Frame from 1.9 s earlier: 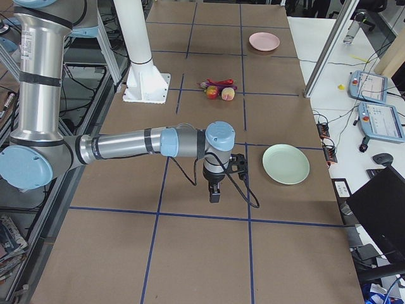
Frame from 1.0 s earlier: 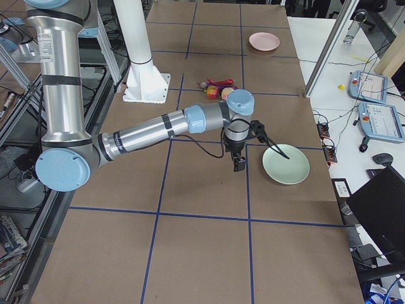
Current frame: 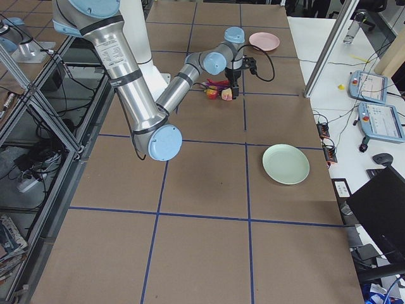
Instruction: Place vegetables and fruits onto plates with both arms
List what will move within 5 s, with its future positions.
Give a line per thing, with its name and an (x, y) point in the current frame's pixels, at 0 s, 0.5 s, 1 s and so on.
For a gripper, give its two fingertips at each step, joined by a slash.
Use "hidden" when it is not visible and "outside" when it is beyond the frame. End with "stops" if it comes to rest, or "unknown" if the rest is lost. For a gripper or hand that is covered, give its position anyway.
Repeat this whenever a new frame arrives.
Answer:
red-yellow pomegranate: (212, 92) (212, 92) (212, 92) (212, 92) (213, 92) (223, 89) (243, 92) (272, 122) (275, 139) (275, 154) (275, 168)
robot's right gripper: (230, 86)/(233, 99) (214, 81)/(215, 91) (215, 83)/(215, 92) (215, 85)/(215, 93) (213, 88)/(213, 96) (220, 81)/(220, 89) (244, 82)/(246, 91) (271, 112)/(278, 122) (277, 147)/(285, 158) (275, 160)/(283, 172) (277, 150)/(285, 164)

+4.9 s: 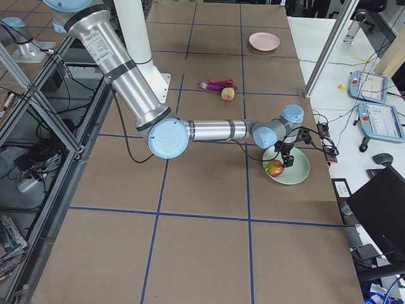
red chili pepper: (221, 82) (221, 82) (221, 82) (221, 82) (221, 82) (221, 82) (221, 82) (221, 82) (223, 79) (247, 58) (257, 48)
robot's left gripper: outside outside outside/(237, 2) (236, 23)/(235, 28) (227, 53)/(228, 60) (225, 70)/(228, 77) (226, 76)/(229, 83) (225, 79)/(227, 84) (228, 80)/(229, 82) (251, 58)/(253, 60) (270, 34)/(271, 36)
robot's right gripper: (276, 153)/(284, 167) (281, 141)/(287, 156) (273, 156)/(279, 175) (244, 175)/(249, 196) (238, 178)/(243, 199) stops

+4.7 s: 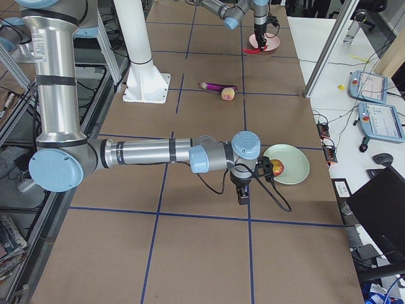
red chili pepper: (255, 51) (258, 47) (260, 43) (263, 39) stops
robot's left gripper: (259, 49)/(261, 51) (271, 31)/(272, 33) (267, 36)/(268, 38) (262, 34)/(264, 39) (262, 22)/(263, 26) (259, 15)/(259, 19) stops
robot's right gripper: (236, 180)/(241, 201) (236, 180)/(240, 201) (236, 180)/(240, 201) (238, 177)/(242, 198) (246, 155)/(253, 173) (246, 121)/(252, 137) (234, 94)/(237, 106) (227, 84)/(229, 94) (227, 86)/(229, 96) (226, 89)/(228, 98) (224, 90)/(226, 98)

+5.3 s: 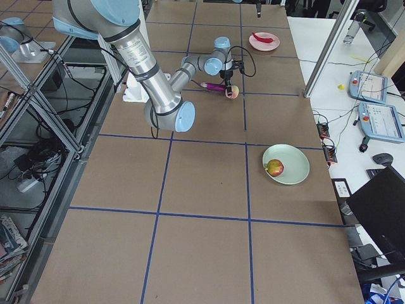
pale peach: (232, 92) (256, 108) (280, 124) (285, 139) (286, 155) stops
robot's left gripper: (258, 14)/(258, 18) (257, 14)/(258, 18) (257, 14)/(257, 19) (257, 14)/(258, 19) (258, 15)/(258, 19) (258, 20)/(258, 24) (258, 29)/(258, 33) (249, 44)/(250, 49) (232, 65)/(232, 72) (222, 82)/(222, 90) (220, 86)/(220, 93)
robot's right gripper: (229, 89)/(230, 95) (251, 92)/(255, 99) (274, 117)/(280, 125) (282, 145)/(289, 153) (280, 151)/(287, 160) (289, 139)/(296, 154) (282, 147)/(289, 165) (238, 167)/(242, 187) (224, 174)/(226, 195) stops

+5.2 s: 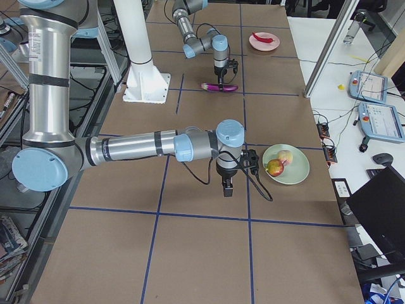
purple eggplant: (220, 87) (242, 65) (254, 53) (259, 46) (265, 39) stops
robot's left gripper: (221, 87)/(221, 92) (240, 70)/(242, 73) (264, 40)/(266, 43) (269, 33)/(270, 35) (266, 39)/(265, 41) (264, 38)/(262, 43) (262, 20)/(261, 26) (248, 2)/(246, 9) outside outside outside
robot's right gripper: (224, 174)/(227, 194) (224, 174)/(227, 194) (224, 174)/(226, 195) (223, 175)/(226, 195) (224, 175)/(226, 195) (224, 174)/(226, 195) (224, 174)/(226, 194) (217, 179)/(219, 200) (210, 186)/(210, 208) stops

